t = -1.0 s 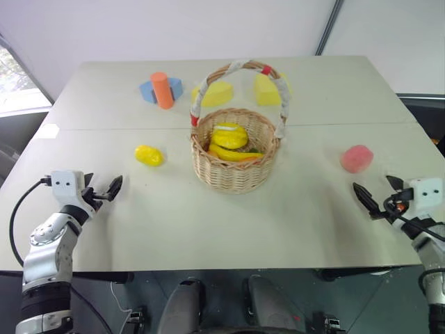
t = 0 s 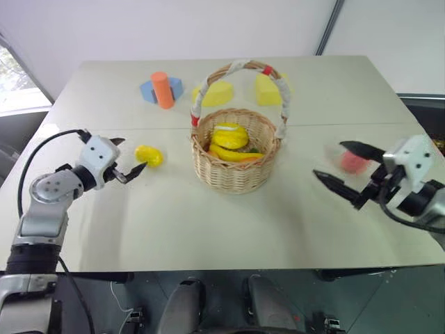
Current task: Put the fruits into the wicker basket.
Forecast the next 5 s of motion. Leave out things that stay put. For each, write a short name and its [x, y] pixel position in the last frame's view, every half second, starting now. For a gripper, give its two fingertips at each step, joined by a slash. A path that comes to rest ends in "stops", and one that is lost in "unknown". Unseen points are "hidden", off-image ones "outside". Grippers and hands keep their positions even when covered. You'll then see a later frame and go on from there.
yellow lemon: [149, 155] [148, 153] [146, 151] [204, 141] [250, 143] stops
pink peach: [357, 159] [357, 159] [357, 159] hidden [357, 159] [357, 159] [357, 158] [336, 148] [239, 124] [215, 135] [212, 138]
left gripper: [126, 139]/[147, 162] [140, 142]/[153, 163] [150, 141]/[157, 156] [207, 129]/[219, 145] [250, 114]/[272, 138] [238, 125]/[257, 153] [247, 137]/[266, 167] [226, 134]/[245, 162] [183, 134]/[203, 157] [185, 135]/[205, 159] [190, 134]/[210, 158]
right gripper: [312, 170]/[339, 143] [273, 184]/[292, 147] [247, 185]/[264, 145] [263, 175]/[283, 140] [283, 164]/[306, 135] [340, 150]/[371, 146] [348, 151]/[371, 148] [325, 145]/[348, 139] [237, 131]/[259, 109] [259, 150]/[281, 125] [272, 134]/[287, 123]

